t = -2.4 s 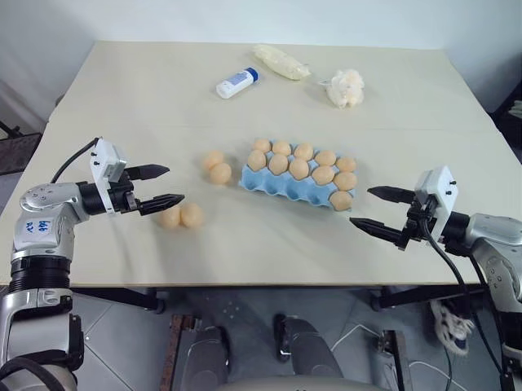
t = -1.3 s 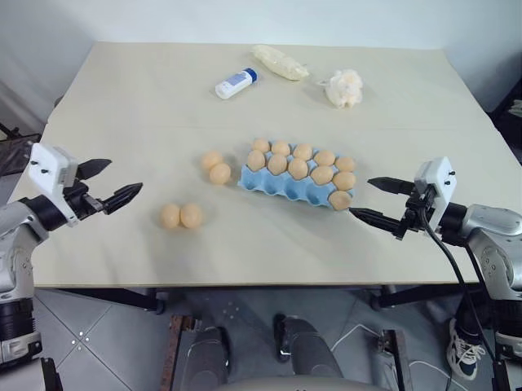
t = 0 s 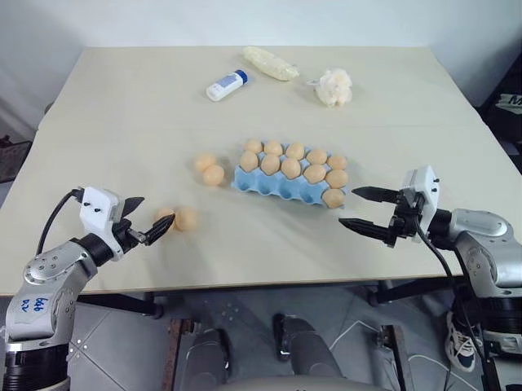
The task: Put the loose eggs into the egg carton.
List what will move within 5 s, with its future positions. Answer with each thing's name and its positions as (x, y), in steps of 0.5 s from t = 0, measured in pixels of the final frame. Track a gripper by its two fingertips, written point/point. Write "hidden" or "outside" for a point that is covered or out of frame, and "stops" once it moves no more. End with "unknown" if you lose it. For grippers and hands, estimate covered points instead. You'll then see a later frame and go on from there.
brown egg: (165, 219) (162, 216) (159, 214) (156, 208) (159, 171) (214, 152) (293, 157) (317, 176) (322, 179) (323, 187) (322, 188)
brown egg: (186, 218) (194, 216) (203, 213) (209, 211) (206, 212) (210, 212) (211, 213) hidden hidden hidden (212, 213)
left gripper: (145, 198)/(175, 214) (148, 200)/(176, 215) (150, 202)/(175, 214) (150, 200)/(172, 209) (154, 163)/(176, 174) (210, 142)/(230, 159) (292, 146)/(305, 168) (318, 166)/(328, 188) (324, 170)/(333, 190) (328, 171)/(336, 199) (325, 133)/(336, 167)
right gripper: (351, 191)/(338, 220) (353, 192)/(339, 221) (353, 193)/(339, 221) (354, 193)/(340, 222) (356, 191)/(341, 220) (362, 188)/(346, 217) (378, 189)/(357, 220) (390, 202)/(364, 230) (394, 205)/(366, 232) (393, 207)/(366, 233) (393, 199)/(367, 227)

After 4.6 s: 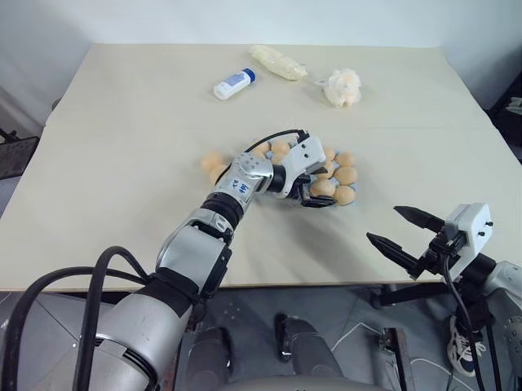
brown egg: hidden (212, 213) (210, 211) (208, 212) (208, 209) (206, 206) (218, 192) (264, 158) (299, 167) (298, 171) (298, 183)
left gripper: (329, 171)/(337, 201) (325, 124)/(336, 158) (205, 147)/(227, 174) (161, 202)/(184, 224) (181, 199)/(204, 220) (205, 192)/(227, 212) (215, 181)/(238, 198) (263, 146)/(285, 166) (299, 155)/(318, 177) (299, 156)/(315, 179) (299, 147)/(314, 174)
right gripper: (393, 208)/(366, 234) (393, 197)/(367, 225) (375, 187)/(356, 216) (365, 191)/(351, 222) (368, 194)/(352, 225) (371, 196)/(354, 227) (375, 195)/(357, 225) (379, 192)/(358, 222) (384, 196)/(360, 225) stops

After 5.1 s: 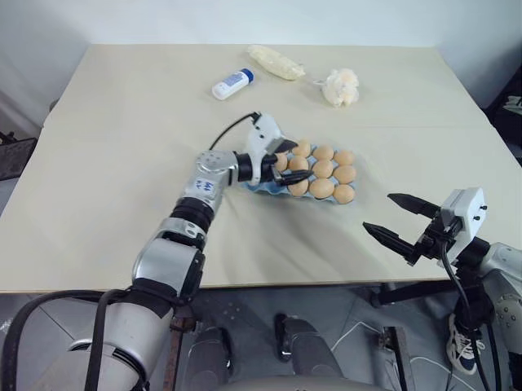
brown egg: hidden (217, 174) (217, 175) (219, 174) (218, 174) (223, 176) (226, 177) (227, 180) (228, 182) (222, 177) (208, 162)
left gripper: (299, 145)/(313, 173) (198, 132)/(221, 157) (177, 153)/(202, 175) (176, 166)/(204, 184) (217, 162)/(245, 173) (211, 171)/(240, 179) (214, 172)/(239, 178) (219, 171)/(239, 175) (225, 170)/(240, 173) (218, 166)/(231, 169) (203, 150)/(217, 154)
right gripper: (387, 195)/(362, 223) (380, 187)/(358, 218) (375, 183)/(357, 215) (370, 180)/(356, 214) (365, 179)/(352, 213) (365, 182)/(351, 215) (365, 183)/(351, 215) (366, 184)/(353, 216) (368, 185)/(354, 216) stops

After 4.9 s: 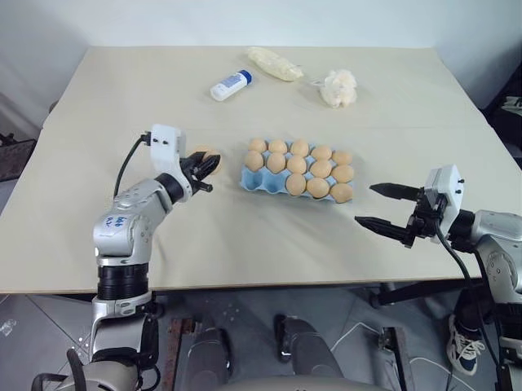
brown egg: (211, 163) (193, 156) (256, 147) (278, 173) (277, 181) stops
brown egg: (203, 155) (203, 155) hidden (206, 156) hidden (204, 156) (205, 156) (206, 155) (204, 154) (203, 152) (244, 142)
left gripper: (206, 152)/(220, 156) (189, 143)/(202, 149) (256, 134)/(263, 146) (280, 160)/(287, 172) (274, 143)/(287, 169) (192, 127)/(217, 146) (151, 157)/(181, 168) (169, 138)/(197, 149) (184, 142)/(207, 150) (197, 145)/(215, 152) (241, 131)/(257, 145)

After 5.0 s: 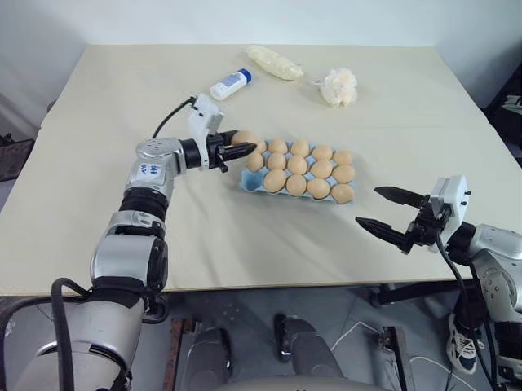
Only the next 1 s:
brown egg: (244, 142) (250, 162) (252, 179)
left gripper: (241, 131)/(257, 145) (248, 152)/(261, 168) (251, 153)/(267, 176)

